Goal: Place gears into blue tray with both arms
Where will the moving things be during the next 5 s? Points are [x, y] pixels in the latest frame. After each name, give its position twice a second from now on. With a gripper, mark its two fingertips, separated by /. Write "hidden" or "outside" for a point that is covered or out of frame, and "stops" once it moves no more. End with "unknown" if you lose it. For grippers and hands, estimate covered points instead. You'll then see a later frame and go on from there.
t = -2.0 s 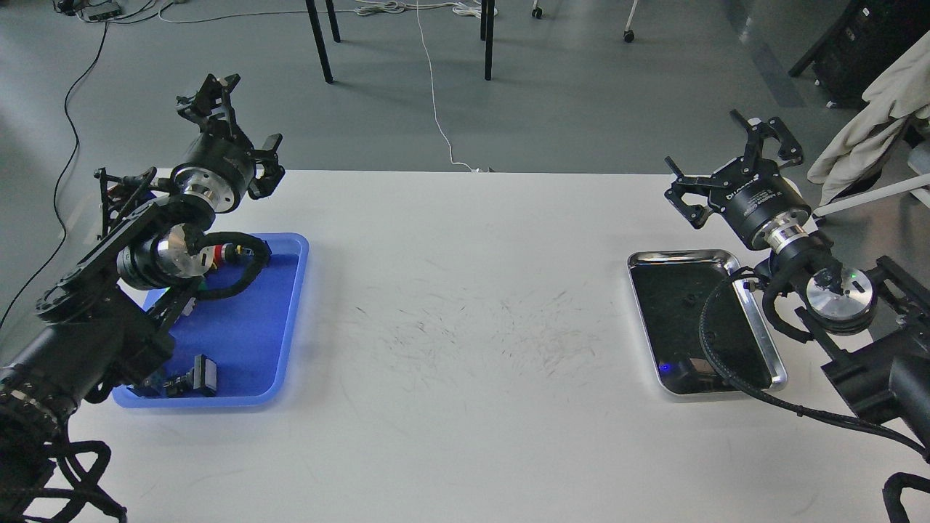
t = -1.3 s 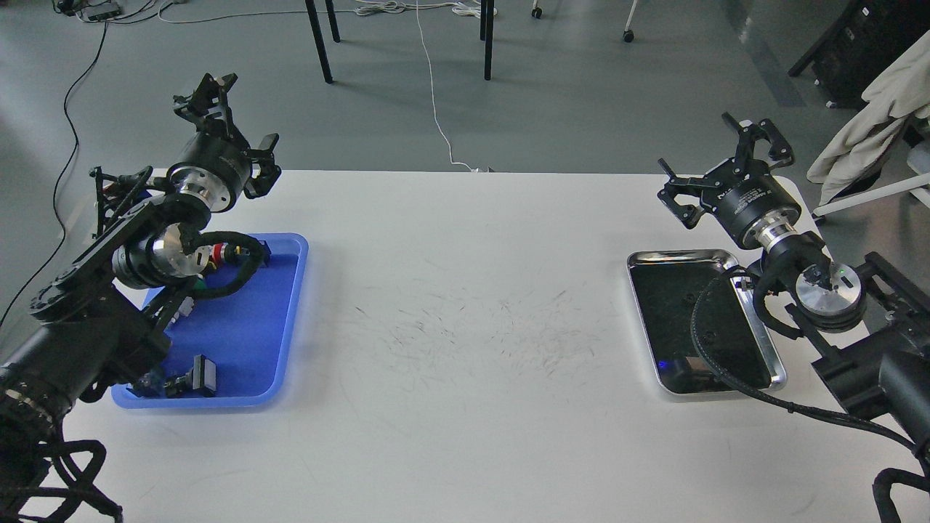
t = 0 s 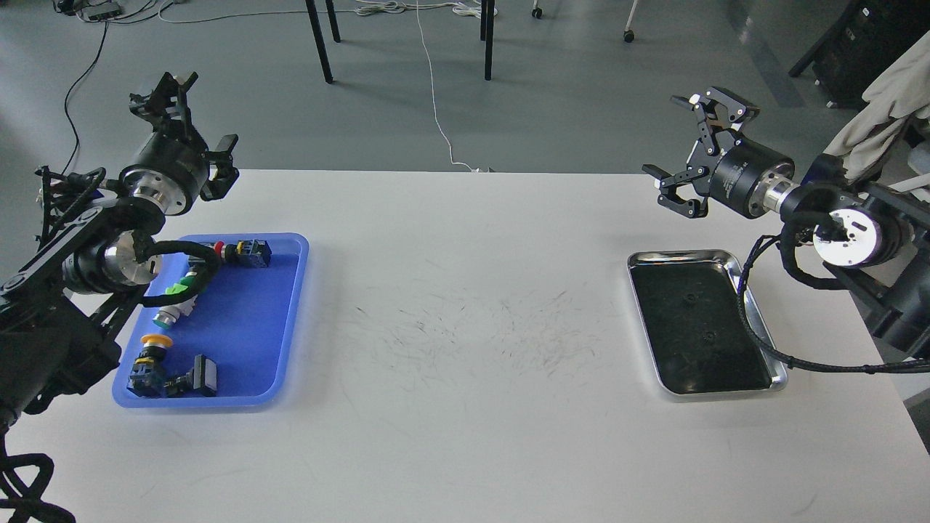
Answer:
small black gear: [676, 304] [676, 304] [676, 304] [676, 304] [676, 304] [671, 294] [658, 268] [456, 206] [425, 266] [439, 326] [443, 339]
robot's left gripper: [190, 79]/[230, 135] [185, 74]/[225, 130] [171, 69]/[213, 125] [170, 70]/[212, 126] [168, 69]/[210, 125] [163, 68]/[206, 125] [157, 68]/[200, 124] [146, 66]/[190, 123] [130, 63]/[175, 120] [121, 59]/[168, 117] [117, 58]/[164, 116]
robot's right gripper: [673, 100]/[643, 161] [636, 205]/[678, 238] [675, 269]/[731, 271] [670, 296]/[721, 291] [671, 304]/[709, 298] [690, 301]/[694, 301] [676, 266]/[677, 266] [479, 196]/[480, 197] [430, 260]/[431, 260] [442, 324]/[444, 325] [425, 328]/[459, 333]

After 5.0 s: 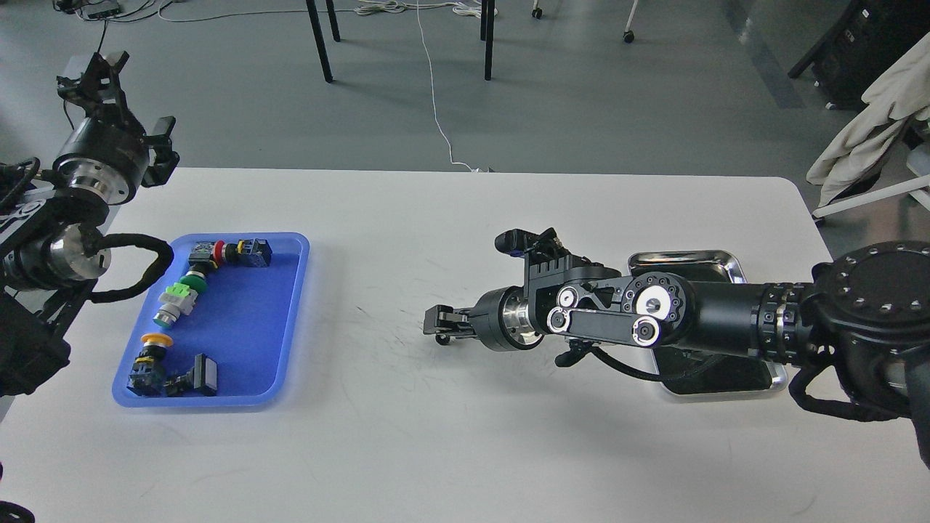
small black gear: [443, 338] [443, 349] [443, 349] [443, 349] [443, 349] [443, 349] [443, 349] [443, 349] [443, 348] [399, 321] [288, 273]
robot's left gripper: [117, 58]/[164, 116] [120, 63]/[165, 121] [144, 42]/[181, 105] [160, 35]/[195, 98] [300, 89]/[302, 143] [447, 282]/[407, 270] [463, 346]/[424, 310] [458, 358]/[428, 332] [453, 352]/[444, 344] [431, 330]/[428, 328] [268, 259]/[265, 257]
robot's right gripper: [425, 329]/[459, 334] [407, 234]/[451, 256] [521, 54]/[515, 118] [773, 129]/[718, 181] [770, 159]/[712, 209] [786, 163]/[726, 207] [781, 165]/[722, 208] [773, 166]/[713, 209] [770, 167]/[711, 211] [768, 164]/[709, 208] [740, 144]/[686, 192]

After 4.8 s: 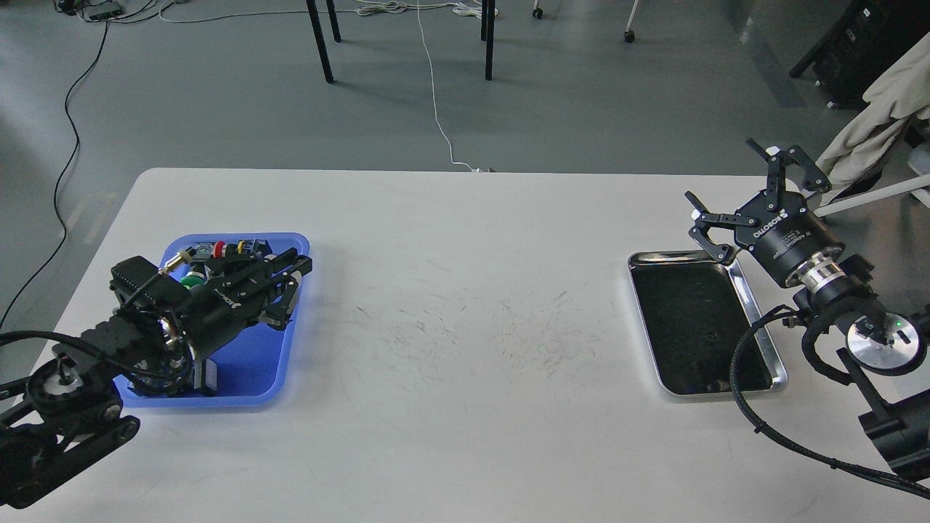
small black gear: [305, 264] [250, 291] [238, 302] stops
small black gear: [711, 337] [711, 337] [711, 337] [711, 337] [711, 337] [711, 337] hidden hidden hidden hidden [699, 306]
robot's left gripper: [318, 263]/[315, 261] [236, 286]/[232, 285] [246, 301]/[228, 298] [253, 238]/[203, 230] [195, 79]/[193, 131] [245, 96]/[267, 153] [249, 91]/[280, 148] [242, 95]/[273, 152] [238, 101]/[269, 157] stops
robot's right gripper: [749, 142]/[693, 190] [730, 137]/[677, 187] [729, 135]/[677, 186] [724, 137]/[673, 188] [707, 117]/[657, 171] [609, 166]/[610, 225] [678, 295]/[727, 312] [685, 335]/[737, 338] [682, 341]/[724, 341] [702, 339]/[719, 338] [704, 333]/[705, 332]

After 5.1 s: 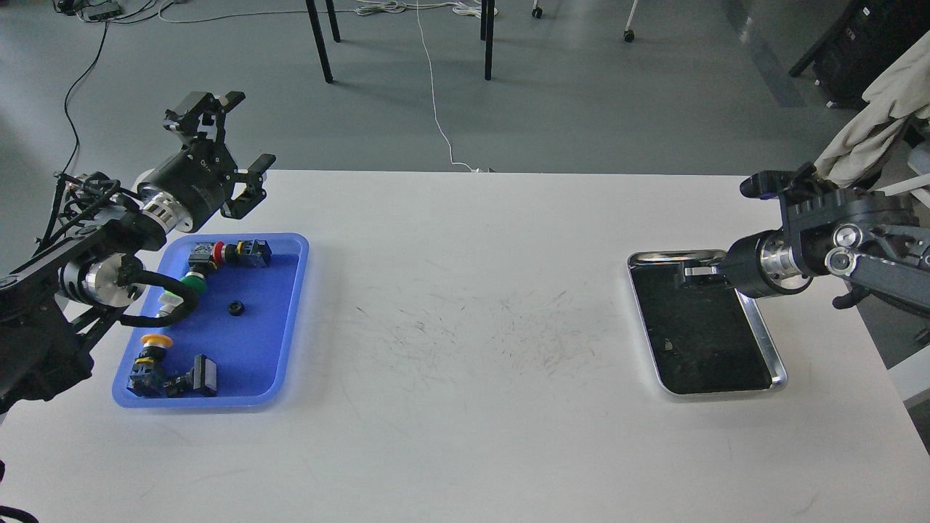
small black gear: [687, 278] [551, 222] [426, 269] [421, 310] [437, 333] stops
robot's left gripper: [235, 98]/[266, 155] [236, 93]/[268, 150] [226, 90]/[258, 147] [220, 87]/[253, 145] [221, 85]/[254, 143] [220, 87]/[252, 144] [252, 82]/[271, 140] [259, 120]/[255, 172] [304, 170]/[274, 198] [426, 286]/[385, 254] [444, 340]/[408, 301]
robot's right gripper: [693, 302]/[694, 302] [536, 207]/[537, 207] [436, 262]/[437, 262] [421, 318]/[422, 318] [414, 331]/[462, 344] [413, 225]/[455, 256] [483, 36]/[482, 105] [735, 87]/[679, 133] [759, 158]/[697, 199] [801, 175]/[736, 212] [798, 177]/[734, 215]

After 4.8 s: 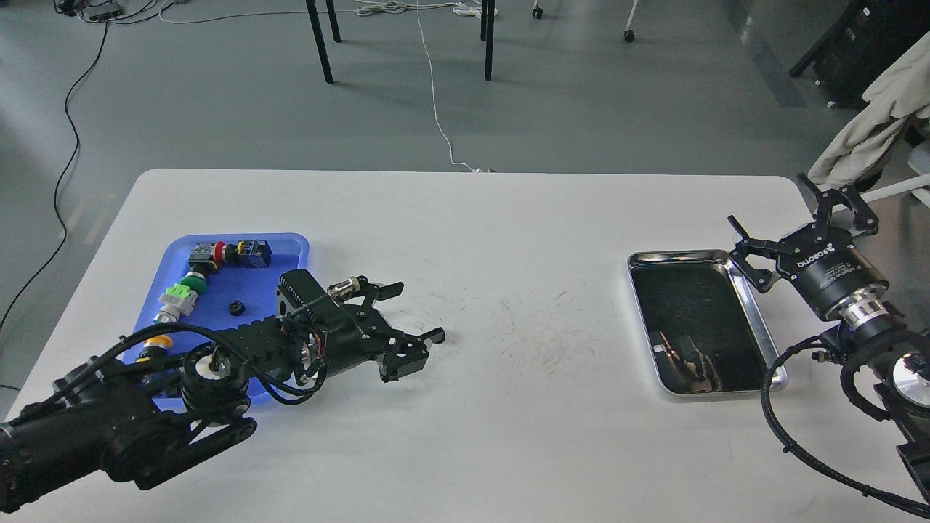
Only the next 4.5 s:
small black gear: [437, 336] [437, 336] [435, 333] [423, 319] [402, 303] [268, 286] [240, 330] [231, 333] stops
robot's left gripper: [438, 328]/[401, 289] [451, 343]/[417, 308] [457, 344]/[434, 321] [447, 340]/[440, 333] [404, 296]/[402, 293] [259, 292]/[255, 290] [242, 330]/[237, 328] [246, 340]/[197, 320] [241, 222]/[190, 219] [212, 83]/[226, 140]
robot's right gripper: [799, 177]/[735, 215] [796, 177]/[733, 215] [800, 175]/[736, 214] [801, 175]/[738, 214] [807, 170]/[743, 209] [805, 162]/[742, 203] [800, 162]/[737, 203] [800, 155]/[737, 197] [789, 138]/[725, 183] [769, 108]/[703, 155]

